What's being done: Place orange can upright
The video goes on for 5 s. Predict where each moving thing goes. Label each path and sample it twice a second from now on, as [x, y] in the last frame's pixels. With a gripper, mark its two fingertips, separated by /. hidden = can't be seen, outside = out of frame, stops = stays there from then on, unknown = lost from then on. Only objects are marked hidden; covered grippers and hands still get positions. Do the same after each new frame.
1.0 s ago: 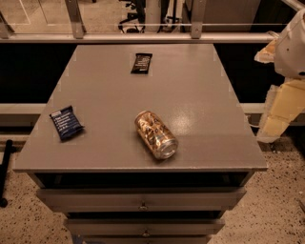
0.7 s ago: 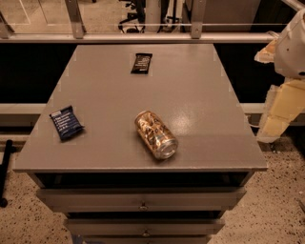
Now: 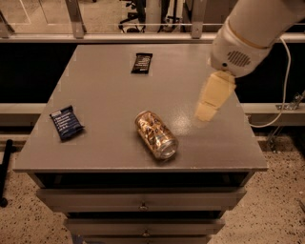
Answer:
orange can: [156, 135] [156, 135] [156, 135] [156, 135] [156, 135] [159, 129] [160, 110] [159, 93] [153, 83] [156, 79] [159, 74]
robot gripper: [199, 124]/[210, 62] [147, 125]/[177, 73] [120, 134]/[164, 91] [118, 144]/[167, 105] [127, 147]/[167, 119] [141, 136]/[164, 119] [141, 115]/[163, 100] [139, 95]/[158, 82] [133, 83]/[151, 72] [137, 76]/[153, 66] [140, 69]/[155, 61]

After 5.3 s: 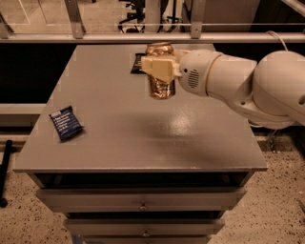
orange can: [161, 71] [163, 75] [165, 80] [166, 86] [166, 94] [166, 96] [163, 99] [158, 103] [156, 109] [156, 113] [156, 115]
robot gripper: [142, 64]/[157, 57] [146, 68]/[163, 61] [150, 72]/[169, 64] [152, 79]/[174, 69] [152, 89]/[175, 76] [150, 94]/[173, 77] [147, 98]/[170, 79] [143, 103]/[166, 83] [141, 108]/[163, 88] [141, 115]/[163, 90] [142, 128]/[165, 88]

